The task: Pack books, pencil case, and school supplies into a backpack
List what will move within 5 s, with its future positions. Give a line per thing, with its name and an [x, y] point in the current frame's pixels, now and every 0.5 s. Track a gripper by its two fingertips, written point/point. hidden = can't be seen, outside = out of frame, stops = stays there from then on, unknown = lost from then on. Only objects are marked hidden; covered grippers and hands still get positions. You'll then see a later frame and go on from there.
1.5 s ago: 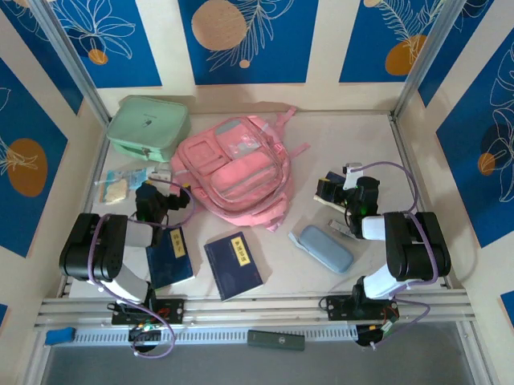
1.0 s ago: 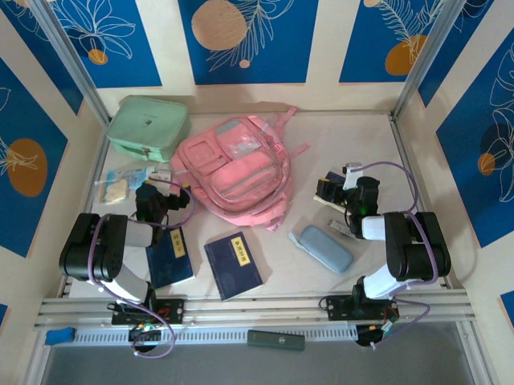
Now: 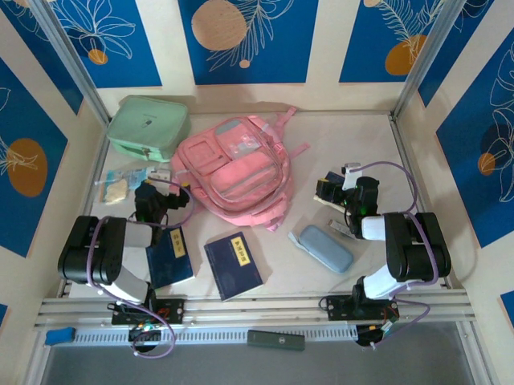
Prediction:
pink backpack: [233, 170] [233, 170] [233, 170] [233, 170] [233, 170] [232, 169] [232, 166] [240, 168] [245, 167] [246, 163] [246, 160]
left gripper: [189, 187]/[188, 196] [183, 184]/[183, 192] [177, 180]/[178, 188] [198, 191]/[199, 199] [220, 200]/[221, 208] [225, 200]/[226, 208] [239, 184]/[239, 191] [223, 168]/[223, 174] [218, 164]/[218, 169] [226, 176]/[226, 181] [234, 188]/[234, 193]
right gripper: [319, 181]/[318, 192] [328, 182]/[327, 193] [336, 183]/[336, 194] [298, 187]/[306, 197] [269, 186]/[290, 201] [269, 188]/[284, 200] [279, 185]/[282, 190] [251, 193]/[260, 203] [243, 191]/[254, 202] [266, 174]/[272, 182] [289, 157]/[291, 162]

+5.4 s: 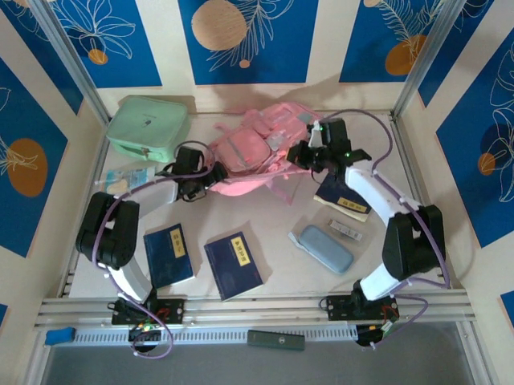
pink backpack: [263, 149] [260, 159] [254, 163] [252, 164] [252, 164] [252, 164] [253, 163] [254, 162] [253, 159] [256, 158] [258, 158]
left gripper: [226, 171]/[226, 175] [222, 152]/[222, 160] [213, 156]/[213, 166] [259, 227]/[258, 236] [273, 224]/[270, 235] [272, 215]/[270, 224] [269, 214]/[268, 220] [258, 211]/[257, 216] [251, 211]/[249, 215] [247, 210]/[246, 214] [244, 210]/[242, 214]
right gripper: [288, 156]/[290, 160] [277, 188]/[279, 192] [279, 190]/[282, 194] [276, 191]/[279, 195] [276, 191]/[279, 195] [277, 189]/[280, 194] [281, 187]/[285, 194] [284, 183]/[290, 190] [287, 172]/[293, 179] [286, 175]/[290, 181] [284, 178]/[288, 183]

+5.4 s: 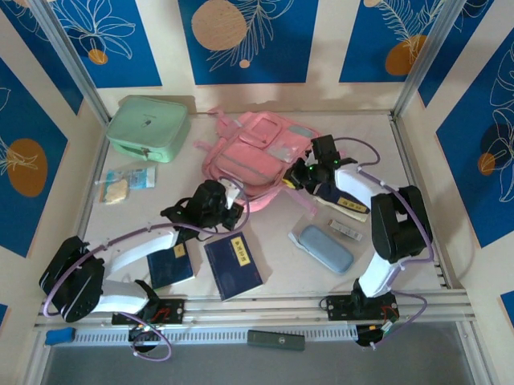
left gripper: [241, 209]/[239, 213] [238, 208]/[236, 212] [235, 206]/[233, 210] [231, 205]/[230, 209] [232, 203]/[231, 207] [233, 203]/[232, 207] [230, 200]/[229, 204] [217, 190]/[217, 195] [218, 192]/[217, 199] [223, 192]/[226, 203] [224, 188]/[232, 200]
right gripper: [283, 180]/[286, 184] [277, 184]/[281, 189] [272, 189]/[275, 194] [267, 193]/[270, 198] [274, 185]/[286, 198] [256, 190]/[268, 206] [261, 193]/[266, 201] [280, 193]/[283, 197] [285, 194]/[288, 198] [286, 188]/[289, 192] [288, 180]/[291, 184]

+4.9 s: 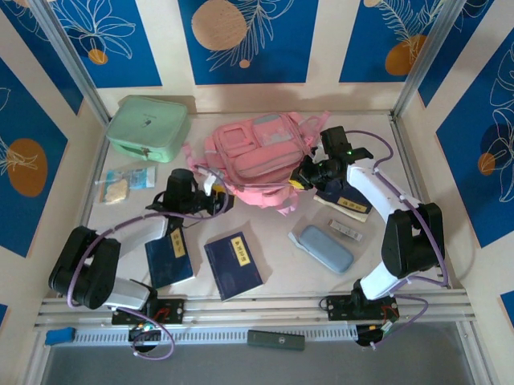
pink backpack: [260, 159] [260, 158] [261, 157] [261, 157] [262, 158] [259, 163] [256, 168] stops
left gripper: [224, 188]/[232, 201] [226, 187]/[233, 197] [227, 185]/[233, 193] [225, 181]/[230, 187] [217, 172]/[218, 177] [213, 174]/[213, 181] [208, 177]/[209, 187] [218, 236]/[217, 248] [221, 259]/[219, 270] [222, 257]/[220, 268] [221, 254]/[219, 266]
right gripper: [288, 180]/[291, 184] [288, 179]/[290, 183] [287, 178]/[290, 182] [286, 178]/[289, 182] [284, 179]/[287, 183] [275, 186]/[284, 194] [266, 194]/[280, 206] [249, 244]/[266, 252] [241, 254]/[259, 262] [235, 245]/[253, 255] [230, 249]/[250, 258]

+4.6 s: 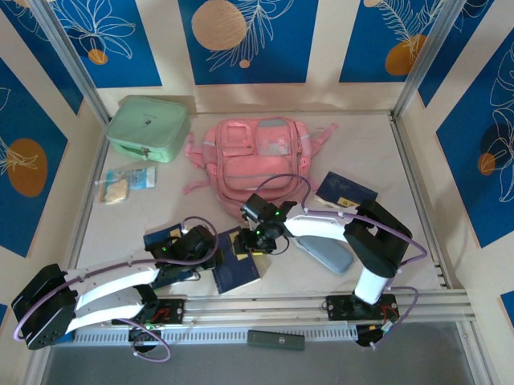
navy notebook with yellow label: [231, 260] [230, 260] [229, 260] [228, 259] [230, 257] [229, 228] [249, 190] [252, 183] [251, 180] [257, 174] [262, 171]
left gripper: [222, 255]/[219, 266] [221, 254]/[218, 265] [221, 254]/[218, 265] [221, 254]/[218, 265] [218, 249]/[217, 260] [202, 211]/[202, 221] [228, 204]/[226, 213] [240, 196]/[236, 204] [243, 194]/[241, 199] [247, 190]/[246, 194] [252, 187]/[250, 191]
right gripper: [234, 245]/[251, 254] [229, 250]/[250, 259] [227, 249]/[244, 256] [231, 243]/[237, 252] [233, 241]/[236, 247] [239, 225]/[242, 229] [262, 191]/[264, 194] [267, 182]/[270, 186] [266, 182]/[275, 193] [267, 185]/[281, 198] [269, 190]/[283, 201]

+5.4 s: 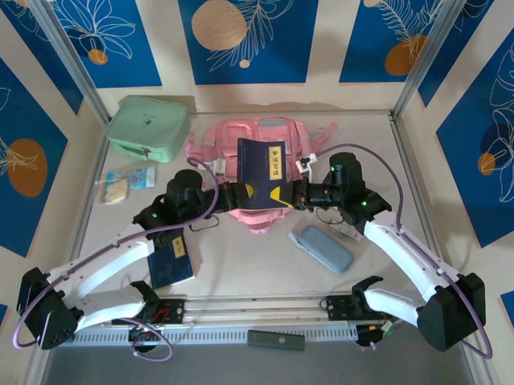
pink backpack: [257, 169] [257, 169] [257, 169] [257, 169] [253, 173] [242, 186] [239, 186] [237, 186] stops
navy notebook with yellow label: [263, 174] [295, 182] [319, 189] [319, 191] [317, 194] [312, 201] [282, 206] [257, 195] [240, 184] stops
left gripper: [253, 189]/[251, 195] [260, 192]/[255, 200] [267, 196]/[259, 204] [268, 196]/[262, 201] [259, 189]/[256, 192] [248, 185]/[245, 188] [244, 177]/[240, 181] [241, 171]/[237, 174] [238, 166]/[235, 170] stops
right gripper: [270, 194]/[273, 198] [298, 198]/[300, 202] [320, 202]/[322, 205] [319, 205]/[322, 208] [318, 207]/[320, 210] [315, 214]/[318, 217] [288, 217]/[290, 220] [265, 205]/[267, 209] [250, 192]/[255, 198] [256, 200]/[264, 207] [256, 211]/[260, 216]

